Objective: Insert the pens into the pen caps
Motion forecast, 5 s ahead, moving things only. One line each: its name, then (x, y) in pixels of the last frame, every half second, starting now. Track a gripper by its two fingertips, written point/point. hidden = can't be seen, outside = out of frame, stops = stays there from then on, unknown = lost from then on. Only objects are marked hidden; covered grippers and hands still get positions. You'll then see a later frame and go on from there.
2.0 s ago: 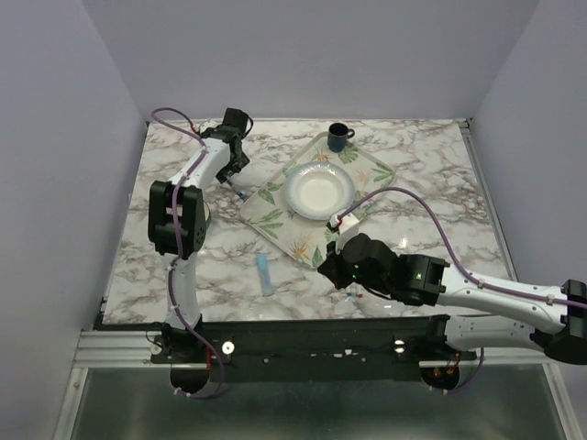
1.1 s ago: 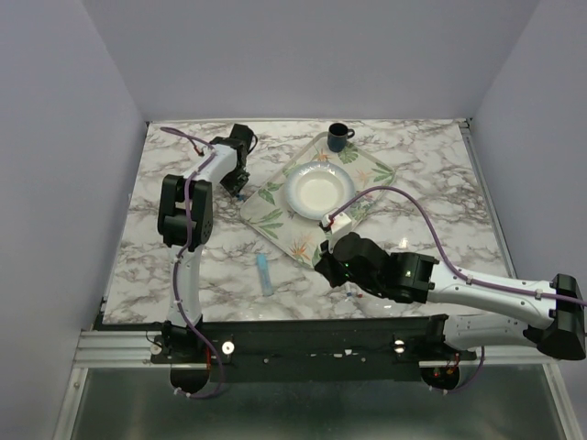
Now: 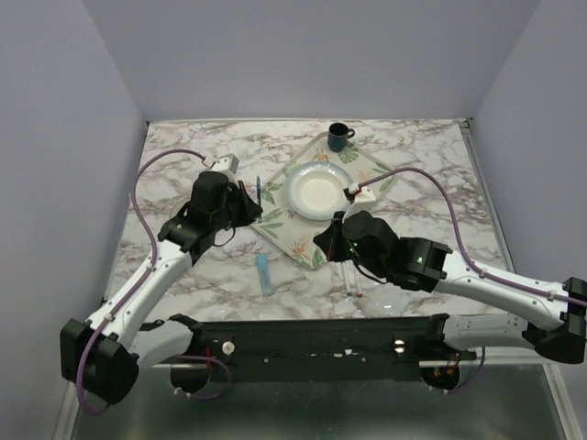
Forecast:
blue pen: (259, 198) (286, 229) (289, 232) (289, 233) (289, 234) (289, 234) (289, 235) (288, 235) (287, 232) (285, 229) (281, 234)
clear pen cap: hidden (318, 200) (305, 189) (298, 192) (297, 196) (300, 199) (298, 205) (296, 207) (295, 205) (293, 201) (287, 208)
robot's left gripper: (261, 209)/(261, 209) (284, 239)/(284, 239) (287, 243)/(287, 243) (287, 243)/(287, 243) (286, 244)/(286, 244) (286, 244)/(286, 244) (286, 245)/(286, 245) (285, 246)/(285, 246) (284, 242)/(284, 242) (284, 239)/(284, 239) (284, 239)/(287, 243)
robot's right gripper: (318, 237)/(318, 237) (320, 196)/(320, 196) (306, 185)/(306, 185) (299, 189)/(299, 189) (299, 193)/(299, 193) (302, 196)/(302, 196) (299, 202)/(299, 202) (299, 208)/(299, 208) (289, 220)/(296, 218) (285, 222)/(285, 222) (279, 227)/(279, 227)

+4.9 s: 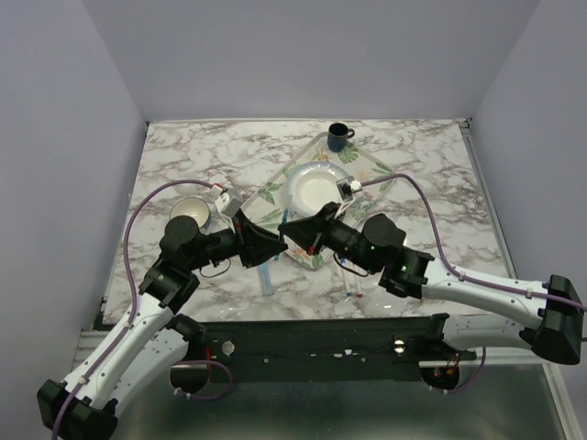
blue pen: (282, 234) (281, 235) (280, 238) (280, 238) (285, 239) (293, 233) (296, 229) (292, 233) (277, 223) (274, 246) (276, 273)
clear pen cap: (287, 207) (288, 209) (285, 213) (286, 212) (292, 213) (303, 209) (306, 205) (305, 210) (285, 198) (276, 225) (274, 254)
robot's left gripper: (284, 238)/(287, 243) (286, 243)/(286, 243) (285, 247)/(285, 247) (285, 248)/(285, 248) (291, 246)/(291, 246) (297, 239)/(297, 239) (301, 233)/(301, 233) (295, 239)/(295, 239) (278, 218)/(278, 218) (280, 258)/(280, 258) (284, 290)/(284, 290)
robot's right gripper: (281, 226)/(281, 226) (271, 231)/(285, 222) (282, 202)/(299, 193) (280, 202)/(285, 199) (286, 205)/(286, 205) (296, 201)/(296, 201) (299, 196)/(299, 196) (298, 204)/(298, 204) (305, 227)/(324, 221) (358, 243)/(380, 243) (352, 251)/(376, 251)

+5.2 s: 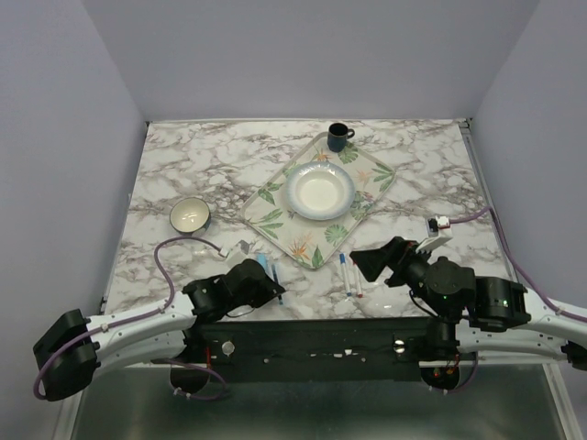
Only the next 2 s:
blue pen: (277, 284) (291, 284) stops
clear pen cap: (273, 266) (283, 267) stops
robot's left gripper: (282, 289)/(283, 289) (281, 287)/(288, 284) (259, 249)/(283, 244) (231, 223)/(258, 237) (235, 222)/(262, 239)
robot's right gripper: (353, 251)/(377, 252) (353, 252)/(377, 252) (348, 259)/(371, 255) (363, 251)/(385, 248) (382, 244)/(400, 243)

